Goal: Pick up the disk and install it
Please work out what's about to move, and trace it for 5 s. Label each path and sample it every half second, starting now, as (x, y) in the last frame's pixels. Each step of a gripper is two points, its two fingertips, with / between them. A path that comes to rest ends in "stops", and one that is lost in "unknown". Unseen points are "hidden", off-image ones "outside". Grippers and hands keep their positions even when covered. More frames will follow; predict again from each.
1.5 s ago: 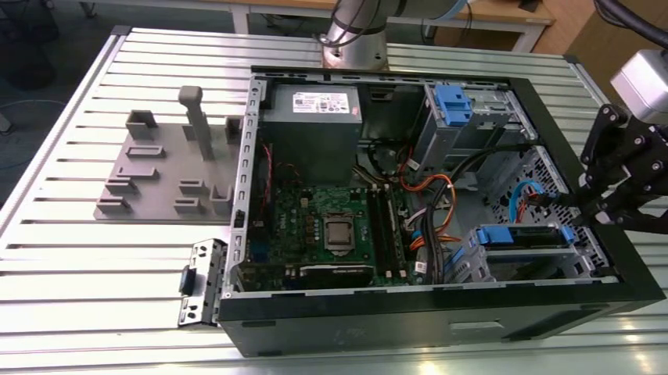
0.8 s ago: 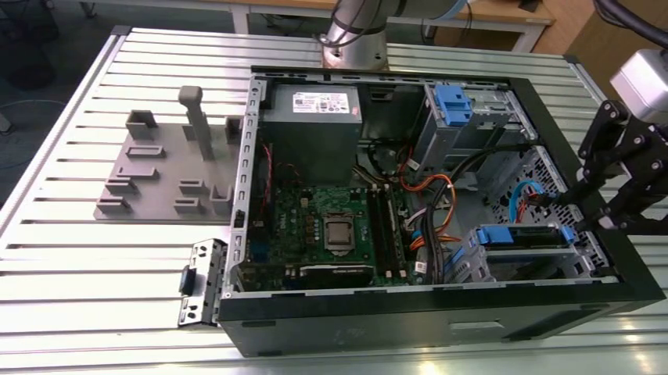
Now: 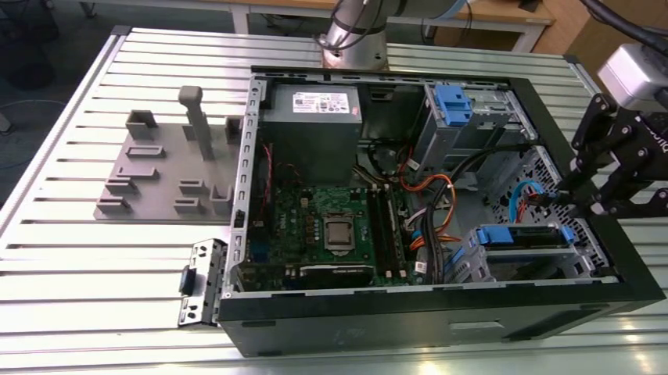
gripper: (567, 188)/(579, 213) (566, 185)/(577, 209) (564, 187)/(576, 210) (564, 187)/(576, 211) (563, 188)/(575, 212) (563, 188)/(575, 212) (565, 192)/(572, 208) (567, 198)/(569, 203) (567, 198)/(569, 203) (562, 198)/(564, 202) (559, 201)/(562, 206)

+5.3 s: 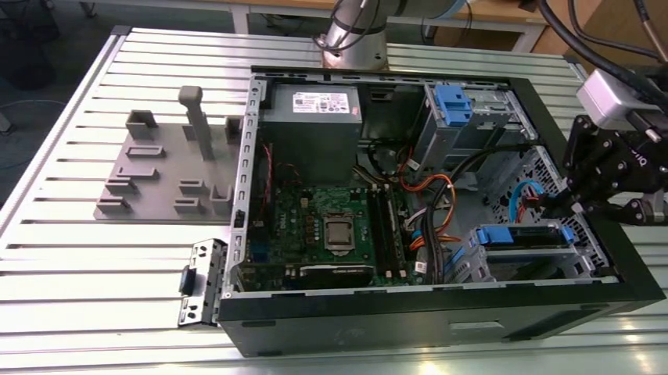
black power connector with colored wires: (542, 206) (543, 210) (544, 215) (545, 219) stops
gripper: (559, 207)/(561, 211) (558, 213)/(560, 218) (557, 216)/(559, 221) (556, 220)/(558, 225) (553, 222)/(556, 227) (552, 223)/(554, 228) (552, 226)/(554, 231) (552, 227)/(554, 232) (555, 223)/(557, 228) stops

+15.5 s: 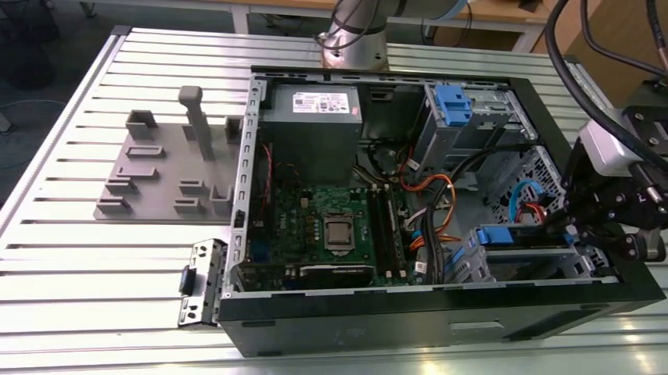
gripper: (554, 224)/(556, 229) (554, 225)/(556, 230) (552, 227)/(554, 232) (551, 228)/(552, 233) (549, 228)/(551, 234) (552, 223)/(556, 234) (560, 215)/(564, 226) (562, 211)/(565, 221) (566, 213)/(566, 213) stops

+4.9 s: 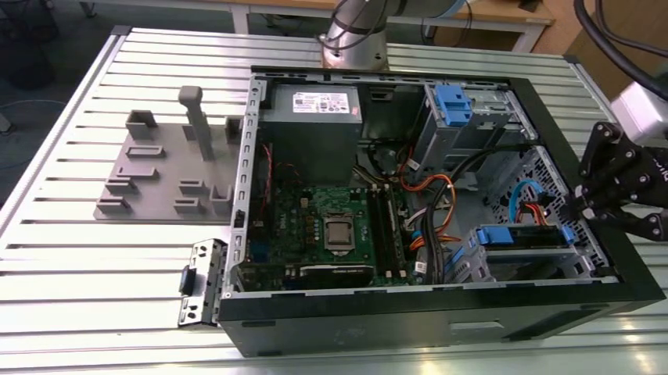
gripper: (570, 214)/(570, 214) (570, 210)/(570, 210) (570, 209)/(570, 209) (570, 209)/(570, 210) (567, 202)/(573, 217) (565, 197)/(576, 222) (564, 194)/(574, 219) (558, 191)/(569, 217) (554, 190)/(564, 216) stops

